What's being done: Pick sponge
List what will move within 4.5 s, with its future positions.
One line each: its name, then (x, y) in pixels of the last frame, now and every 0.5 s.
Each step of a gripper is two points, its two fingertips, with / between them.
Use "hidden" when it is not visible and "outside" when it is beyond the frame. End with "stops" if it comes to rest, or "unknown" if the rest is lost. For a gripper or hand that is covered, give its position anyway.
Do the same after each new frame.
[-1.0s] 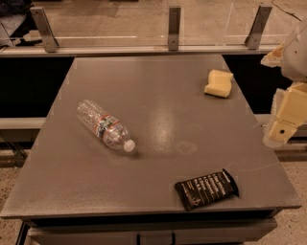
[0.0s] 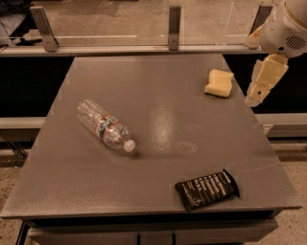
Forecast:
yellow sponge: (219, 84) (219, 84) (219, 84) (219, 84) (219, 84) (218, 84) (217, 83) (216, 80) (214, 72) (215, 62)
robot gripper: (250, 103)/(245, 44) (244, 91)/(245, 39) (238, 86)/(245, 41) (232, 88)/(241, 48) (226, 98)/(234, 60) (223, 99)/(227, 70) (221, 96)/(224, 75) (221, 94)/(223, 72) (220, 87)/(220, 64) (221, 79)/(221, 54)

